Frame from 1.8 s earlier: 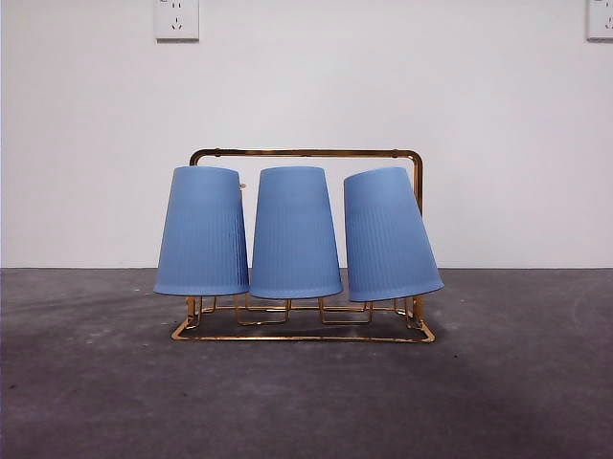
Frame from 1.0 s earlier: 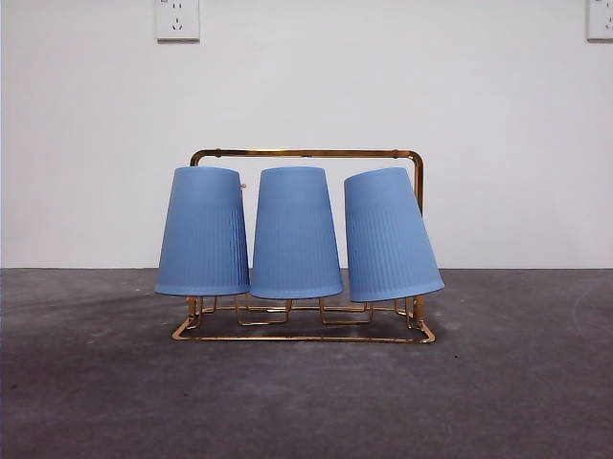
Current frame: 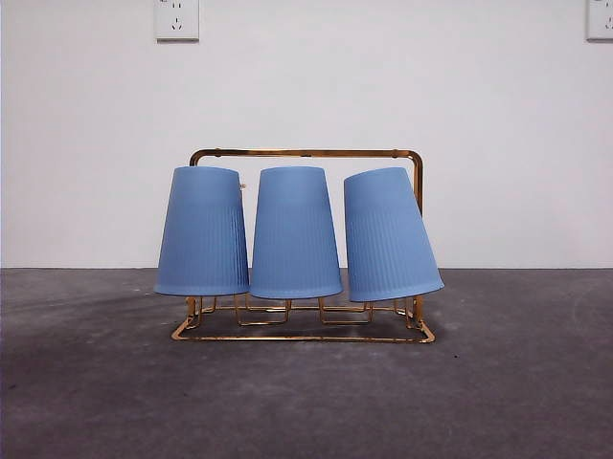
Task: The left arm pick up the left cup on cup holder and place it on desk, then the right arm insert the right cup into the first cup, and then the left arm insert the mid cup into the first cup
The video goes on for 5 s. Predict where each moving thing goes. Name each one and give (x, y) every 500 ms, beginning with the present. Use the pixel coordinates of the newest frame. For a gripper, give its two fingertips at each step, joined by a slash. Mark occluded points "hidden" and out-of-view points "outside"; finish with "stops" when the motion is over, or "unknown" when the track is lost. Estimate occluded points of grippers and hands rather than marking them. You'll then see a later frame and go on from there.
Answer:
blue ribbed cup: (388, 236) (388, 236) (388, 236) (388, 236) (387, 233) (390, 172) (422, 50) (443, 49) (397, 133) (329, 237) (298, 300)
right gripper: outside outside outside (358, 133)/(420, 162) (343, 190)/(402, 202) (357, 130)/(414, 141) (375, 18)/(433, 40) outside (312, 111)/(406, 142) (277, 167)/(369, 187) (243, 233)/(333, 239)

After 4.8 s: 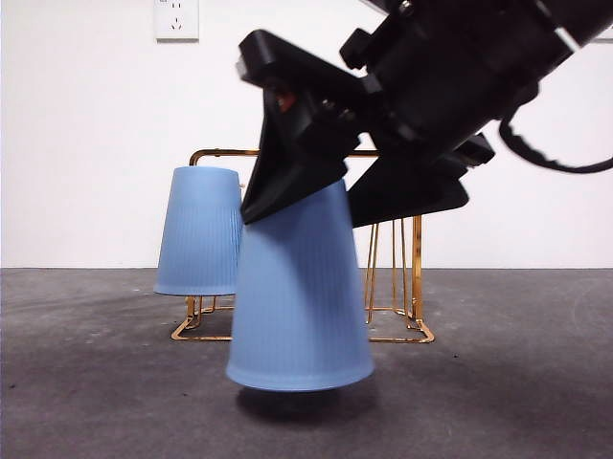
blue ribbed cup: (298, 286) (299, 317) (297, 333) stops
blue ribbed cup: (203, 233) (203, 233) (203, 233) (203, 233) (203, 233) (203, 233) (203, 233) (203, 233) (206, 233) (207, 218) (198, 155)
left gripper: outside outside outside outside outside (132, 74)/(203, 22) (159, 146)/(224, 114) (173, 192)/(234, 172) (179, 204)/(235, 190) (179, 189)/(233, 177) (166, 126)/(220, 112)
right gripper: (244, 220)/(334, 229) (241, 246)/(331, 250) (215, 135)/(326, 175) outside outside outside outside outside outside outside outside

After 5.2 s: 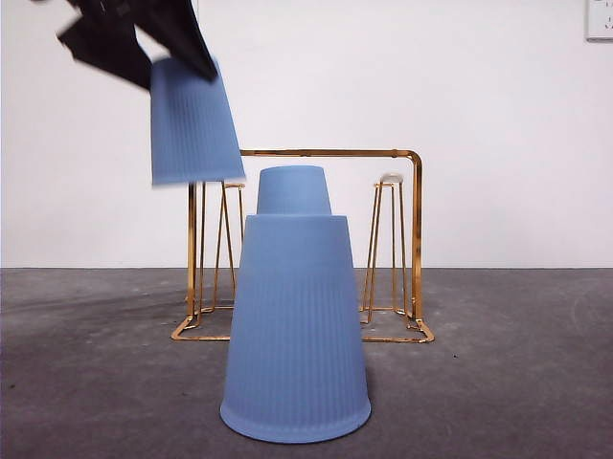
blue ribbed cup: (193, 122) (155, 35) (171, 8) (264, 42) (291, 86) (297, 156) (294, 260) (293, 293) stops
left gripper: (159, 94)/(214, 78) outside outside outside outside (250, 111)/(334, 79) (254, 178)/(336, 160) (253, 178)/(332, 146) outside outside outside
right gripper: outside outside outside outside outside outside outside outside outside (257, 132)/(326, 152) (254, 172)/(316, 182)

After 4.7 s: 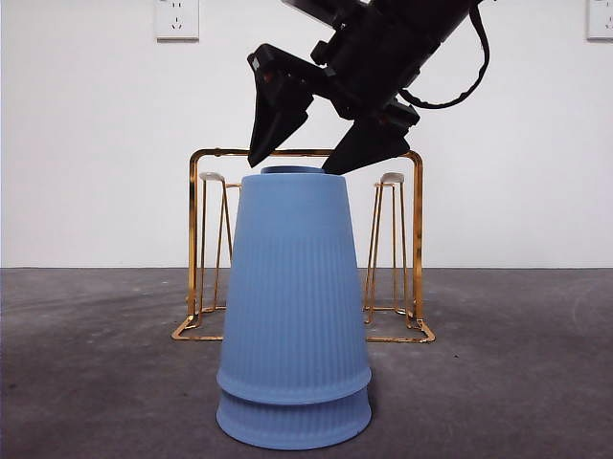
blue ribbed cup: (293, 235) (293, 235) (295, 187) (322, 67) (399, 29) (331, 66) (287, 126) (279, 193) (290, 241) (293, 249) (293, 249)
right gripper: (251, 165)/(316, 179) (256, 176)/(316, 183) (265, 132)/(322, 143) outside outside outside outside (217, 110)/(311, 122) (247, 71)/(344, 97) outside outside

